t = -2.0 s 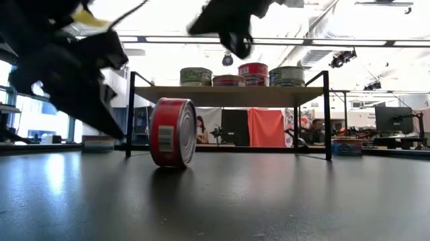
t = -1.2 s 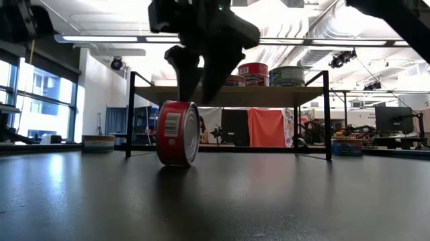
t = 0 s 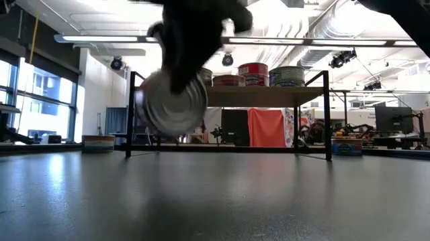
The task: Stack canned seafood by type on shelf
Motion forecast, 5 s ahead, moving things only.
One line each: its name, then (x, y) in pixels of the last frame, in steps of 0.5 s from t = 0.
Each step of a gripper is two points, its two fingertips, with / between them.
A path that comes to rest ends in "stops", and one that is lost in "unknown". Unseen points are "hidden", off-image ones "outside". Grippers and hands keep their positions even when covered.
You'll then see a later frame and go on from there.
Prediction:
red seafood can: (172, 102) (204, 15) (241, 36) (253, 52) (253, 54) (252, 56) (252, 56) stops
right gripper: (177, 93)/(168, 90) (204, 8)/(202, 11) (240, 33)/(241, 35) (252, 50)/(254, 51) (252, 55)/(254, 55) (250, 57)/(253, 57) (250, 58)/(252, 58) (250, 59)/(252, 59) (253, 60)/(255, 60) (253, 58)/(254, 58) (232, 22)/(231, 20)

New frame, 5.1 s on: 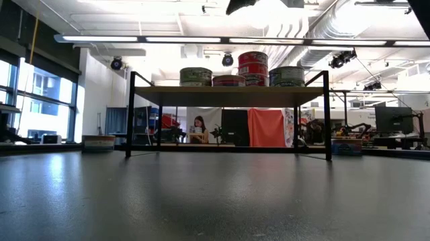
blue Wild Planet can: hidden hidden hidden hidden (43, 150) (181, 153) (181, 153) (181, 153) (175, 147) (166, 137) (143, 129)
left gripper: outside outside outside outside (45, 122)/(53, 120) (184, 109)/(190, 106) (138, 57)/(143, 52) (153, 104)/(158, 101) (154, 119)/(159, 117) (145, 114)/(152, 112) (107, 116)/(114, 113)
right gripper: (228, 15)/(226, 12) (264, 53)/(261, 51) (314, 100)/(309, 97) (335, 98)/(329, 96) outside outside (279, 114)/(275, 110) (279, 150)/(271, 143) (255, 147)/(247, 139) (213, 117)/(209, 111) (174, 70)/(169, 62)

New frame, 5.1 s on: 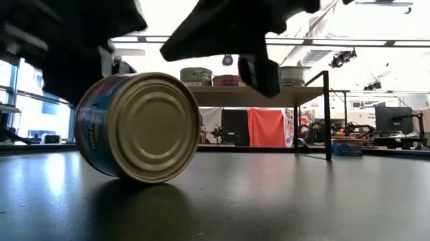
blue Wild Planet can: (138, 128) (135, 128) (144, 128) (149, 110) (150, 78) (152, 47) (202, 49) (231, 61) stops
left gripper: (97, 116)/(105, 114) (81, 73)/(87, 70) (69, 36)/(74, 31) outside outside outside outside outside outside outside outside
right gripper: (167, 60)/(161, 51) outside (136, 54)/(130, 49) (142, 52)/(135, 48) (151, 47)/(144, 46) (161, 43)/(153, 44) (203, 46)/(200, 47) (231, 61)/(230, 61) (231, 64)/(230, 64) (232, 68)/(230, 66) (230, 70)/(230, 68)

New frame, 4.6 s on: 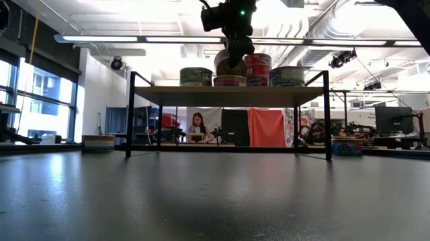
blue Wild Planet can: (347, 147) (347, 147) (347, 147) (347, 147) (347, 147) (347, 147) (347, 147) (347, 147) (347, 147) (358, 148) (369, 148)
right gripper: (232, 68)/(230, 67) (230, 71)/(229, 68) (233, 69)/(229, 63) (238, 38)/(234, 34) (265, 35)/(260, 33) (298, 60)/(294, 59) (332, 90)/(329, 89) (333, 126)/(329, 125) (344, 139)/(341, 139) (356, 140)/(353, 139) (370, 140)/(367, 139)

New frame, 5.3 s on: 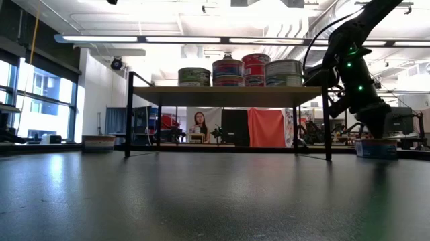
blue Wild Planet can: (376, 149) (382, 149) (381, 149) (382, 149) (386, 149) (390, 149) (394, 149) (392, 150) (376, 150) (360, 150) (347, 151)
green seafood can: (284, 68) (284, 68) (279, 65) (276, 63) stops
right gripper: (379, 139)/(376, 139) (384, 139)/(381, 139) (382, 139)/(379, 139) (382, 139)/(378, 139) (387, 139)/(383, 138) (393, 139)/(389, 138) (398, 139)/(394, 138) (392, 134)/(388, 133) (344, 112)/(340, 111) (296, 90)/(293, 89) (259, 74)/(256, 72)

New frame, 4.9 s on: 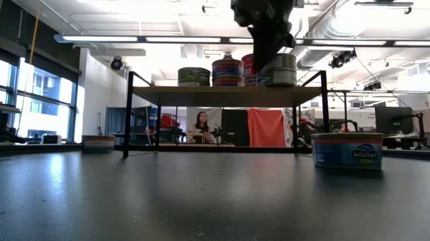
green seafood can: (276, 63) (277, 63) (284, 70) stops
green seafood can: (277, 78) (277, 78) (284, 83) stops
right gripper: (257, 73)/(255, 71) (265, 79)/(261, 78) (279, 81)/(276, 80) (254, 68)/(251, 66) (236, 77)/(234, 75) (228, 80)/(225, 78) (218, 73)/(215, 71) (200, 60)/(197, 58) (191, 77)/(187, 74) (201, 48)/(198, 45) (352, 61)/(347, 57)

